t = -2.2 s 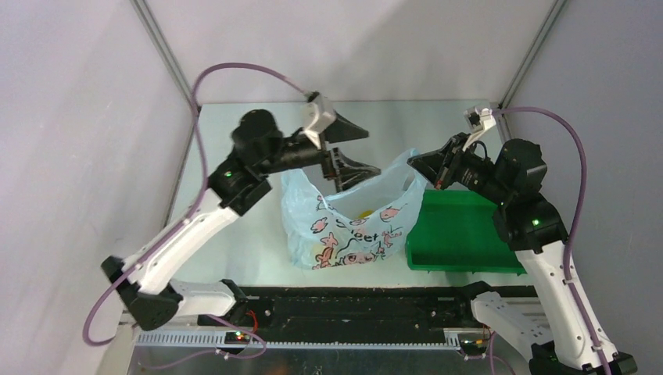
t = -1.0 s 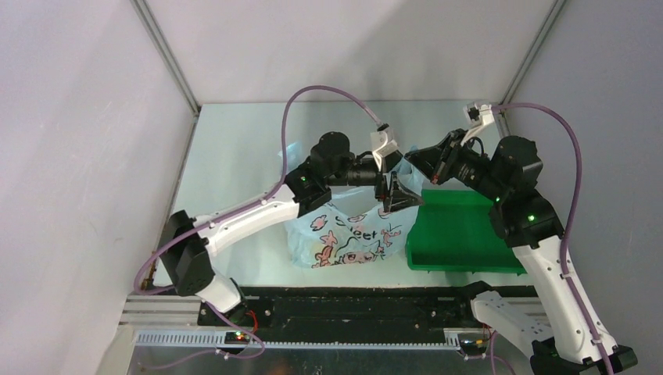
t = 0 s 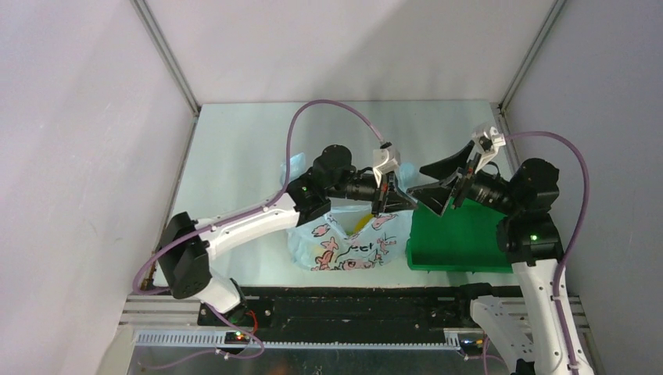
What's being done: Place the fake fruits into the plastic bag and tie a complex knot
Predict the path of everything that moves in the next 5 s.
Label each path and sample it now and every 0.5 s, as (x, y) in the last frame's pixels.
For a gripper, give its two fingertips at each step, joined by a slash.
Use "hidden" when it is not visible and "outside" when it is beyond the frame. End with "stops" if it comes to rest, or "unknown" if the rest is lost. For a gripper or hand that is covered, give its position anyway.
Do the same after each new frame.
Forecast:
light blue printed plastic bag: (348, 223) (348, 223) (349, 220) (350, 222) (351, 224) (351, 224) (349, 228) (348, 237) stops
robot's left gripper: (419, 207)/(419, 207) (418, 207)/(418, 207) (411, 191)/(415, 219) (345, 134)/(360, 168) (292, 145)/(312, 170) (301, 171)/(314, 189) (345, 185)/(345, 185) (355, 224)/(355, 224) (356, 227)/(357, 241) (367, 222)/(368, 238) (369, 231)/(369, 233)
robot's right gripper: (408, 187)/(420, 168) (402, 188)/(406, 175) (402, 176)/(402, 176) (409, 172)/(409, 172) (408, 172)/(408, 172) (408, 172)/(408, 172) (390, 193)/(390, 193) (368, 208)/(368, 208) (363, 212)/(363, 212) stops

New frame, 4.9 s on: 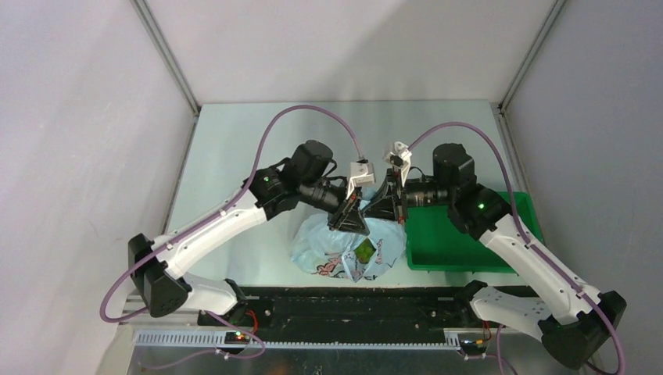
robot's left gripper: (369, 231)/(370, 233) (367, 236)/(367, 236) (366, 236)/(366, 236) (365, 237)/(365, 237) (366, 226)/(367, 242) (368, 235)/(368, 235) (368, 234)/(368, 234) (366, 234)/(366, 236) (364, 231)/(364, 231) (359, 236)/(359, 236) (349, 238)/(349, 238)
robot's right gripper: (359, 213)/(359, 213) (366, 215)/(368, 198) (379, 235)/(380, 209) (370, 231)/(371, 225) (369, 227)/(369, 227) (372, 232)/(374, 216) (374, 218)/(376, 203) (369, 201)/(369, 201) (379, 205)/(379, 205) (360, 242)/(360, 242) (353, 243)/(353, 243)

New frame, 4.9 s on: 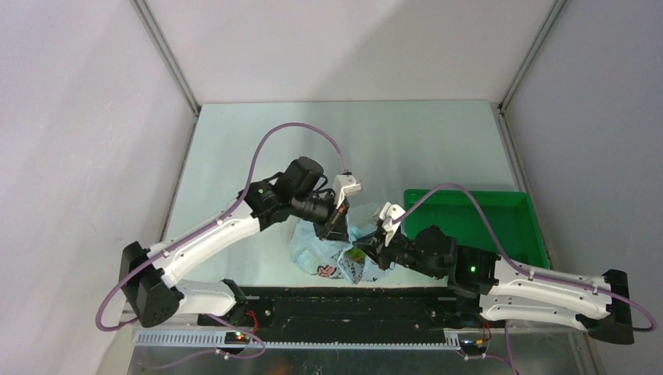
robot's left gripper: (351, 239)/(351, 239) (349, 234)/(350, 237) (351, 234)/(354, 241) (353, 238)/(353, 238) (351, 233)/(351, 233) (351, 232)/(351, 232) (351, 234)/(351, 234) (350, 235)/(350, 235) (346, 242)/(346, 242) (345, 241)/(345, 241) (344, 223)/(344, 223)
robot's right gripper: (353, 242)/(353, 242) (353, 247)/(353, 247) (353, 248)/(353, 248) (351, 253)/(351, 253) (364, 259)/(378, 232) (364, 259)/(380, 226) (356, 253)/(372, 221) (357, 246)/(372, 217) (355, 240)/(366, 218) (357, 232)/(357, 232) (360, 231)/(384, 204)

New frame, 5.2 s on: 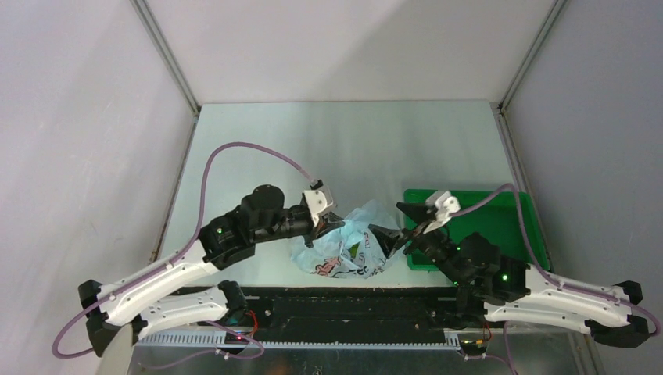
robot's left gripper: (345, 222)/(345, 222) (341, 232)/(341, 232) (338, 231)/(338, 231) (339, 237)/(339, 237) (341, 242)/(341, 242) (337, 230)/(345, 260) (314, 205)/(333, 229) (315, 208)/(332, 216) (323, 209)/(334, 215) (332, 218)/(338, 220) (341, 215)/(344, 216)
robot's right gripper: (369, 224)/(395, 204) (351, 226)/(362, 233) (334, 232)/(341, 246) (334, 229)/(339, 241) (334, 225)/(337, 233) (335, 225)/(335, 225) (325, 227)/(325, 227) (329, 216)/(329, 216) (337, 214)/(337, 214) (337, 220)/(337, 220) (336, 222)/(336, 222)

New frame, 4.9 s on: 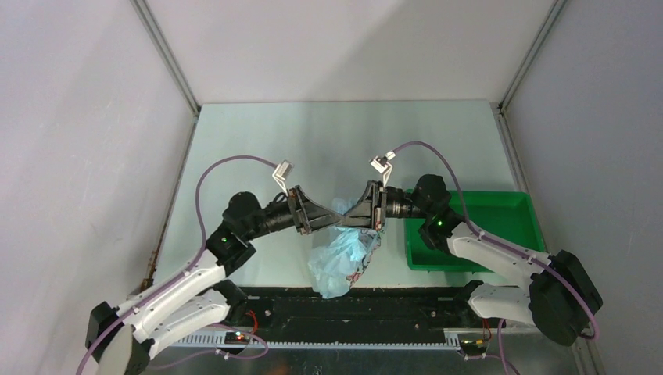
robot's left gripper: (340, 215)/(344, 216) (338, 219)/(339, 220) (338, 223)/(339, 223) (337, 224)/(338, 224) (336, 226)/(337, 227) (337, 232)/(337, 232) stops
robot's right gripper: (336, 222)/(336, 222) (336, 224)/(336, 224) (336, 225)/(336, 225) (336, 227)/(336, 227) (337, 227)/(337, 227) (337, 229)/(337, 229) (340, 230)/(339, 226) (369, 235)/(374, 226) (359, 269)/(373, 250) (354, 260)/(372, 240) (350, 259)/(365, 241)

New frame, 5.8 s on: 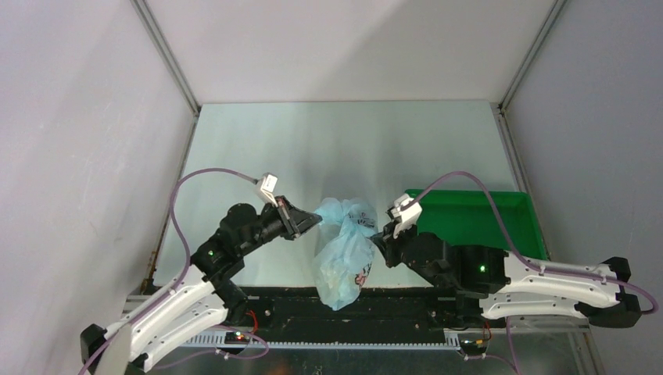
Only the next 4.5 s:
robot's left gripper: (320, 216)/(320, 216) (312, 207)/(312, 207) (299, 217)/(299, 217) (302, 215)/(312, 215) (302, 224)/(317, 222) (307, 223)/(319, 218) (312, 224)/(317, 221) (314, 221)/(314, 221) (303, 212)/(303, 212) (299, 205)/(299, 205)
robot's right gripper: (373, 235)/(373, 235) (387, 225)/(387, 225) (405, 233)/(405, 233) (388, 237)/(407, 238) (389, 230)/(409, 240) (383, 224)/(402, 237) (381, 224)/(395, 235) (386, 225)/(386, 225) (399, 212)/(399, 212) (403, 205)/(403, 205)

